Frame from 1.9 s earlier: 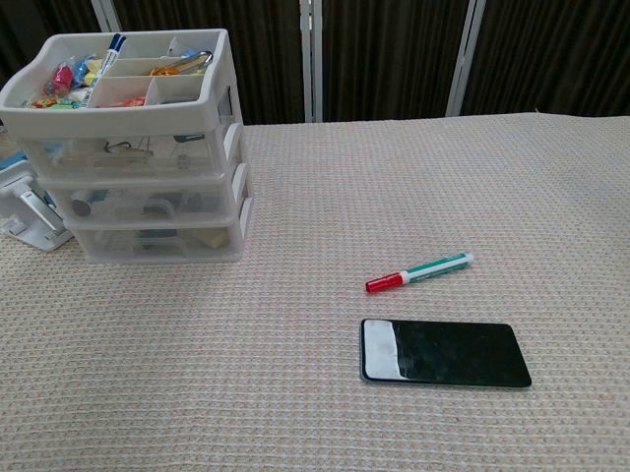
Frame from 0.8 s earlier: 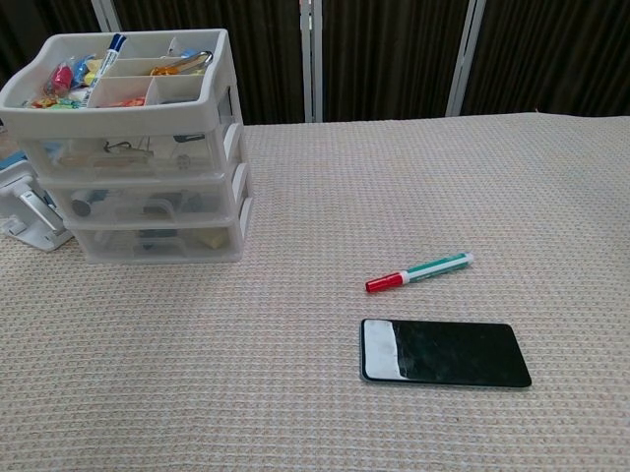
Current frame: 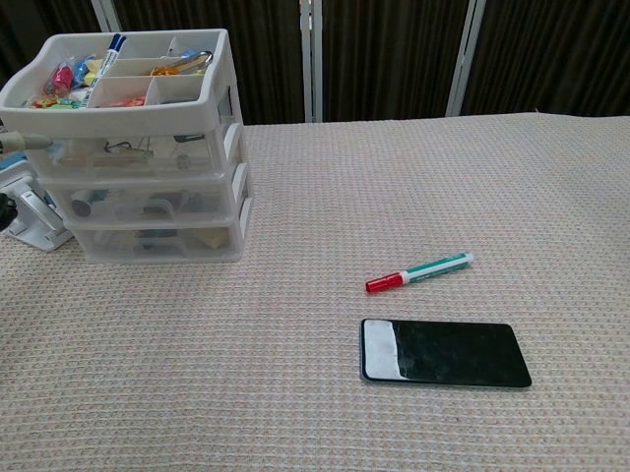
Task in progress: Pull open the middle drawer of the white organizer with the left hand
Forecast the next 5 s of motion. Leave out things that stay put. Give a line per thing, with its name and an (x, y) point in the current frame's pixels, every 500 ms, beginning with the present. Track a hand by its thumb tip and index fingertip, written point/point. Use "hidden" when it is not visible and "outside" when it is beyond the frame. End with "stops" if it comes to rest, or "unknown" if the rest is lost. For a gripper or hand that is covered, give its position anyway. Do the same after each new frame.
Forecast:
clear plastic drawer with toy tank: (132, 144) (133, 143) (133, 143) (133, 143) (133, 144) (134, 144) (136, 146) (134, 153) (127, 161) stops
white plush toy with black loop: (84, 147) (85, 147) (85, 147) (85, 147) (85, 147) (85, 147) (88, 149) (84, 153) (77, 160) stops
left robot hand: (0, 254)/(51, 143) (25, 273)/(113, 160) (59, 277)/(138, 167) (69, 279)/(152, 172) (74, 278)/(157, 173) (77, 276)/(157, 172) (87, 276)/(166, 177) (83, 281)/(168, 183) (64, 292)/(157, 202) (31, 293)/(128, 198) (0, 279)/(82, 164)

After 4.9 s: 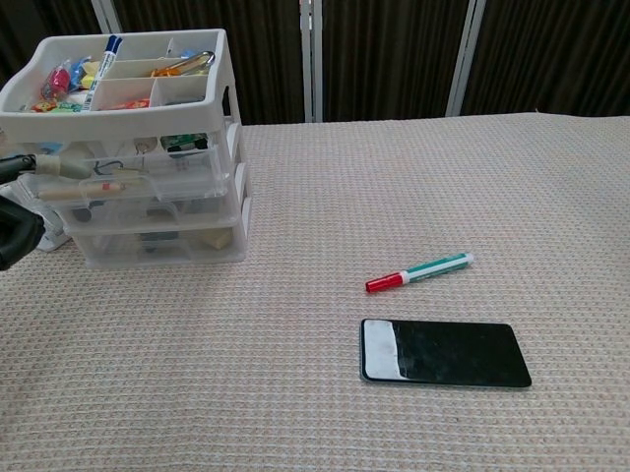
clear plastic drawer with toy tank: (125, 164) (125, 164) (124, 170) (123, 178) (118, 191) (114, 199) (113, 203) stops
white plush toy with black loop: (74, 162) (74, 162) (71, 168) (67, 178) (60, 191) (54, 198) (51, 203) stops
left robot hand: (0, 287)/(91, 173) (0, 246)/(50, 128) (0, 246)/(58, 162) (0, 250)/(64, 196) (0, 268)/(54, 217) (0, 277)/(48, 227) (0, 261)/(51, 208) (0, 231)/(45, 174) outside (17, 193)/(37, 158) (27, 202)/(49, 169)

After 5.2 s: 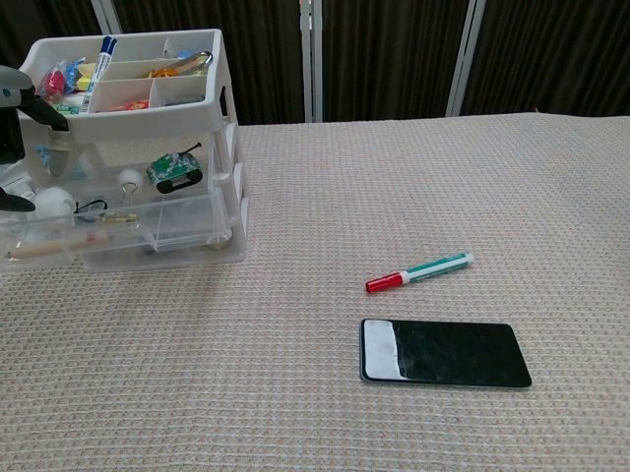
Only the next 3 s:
white plush toy with black loop: (51, 206) (57, 207) (56, 191) (36, 125) hidden hidden hidden
left robot hand: (33, 207)/(56, 176) (43, 223)/(66, 194) (51, 184)/(69, 181) (24, 118)/(46, 117) outside outside outside

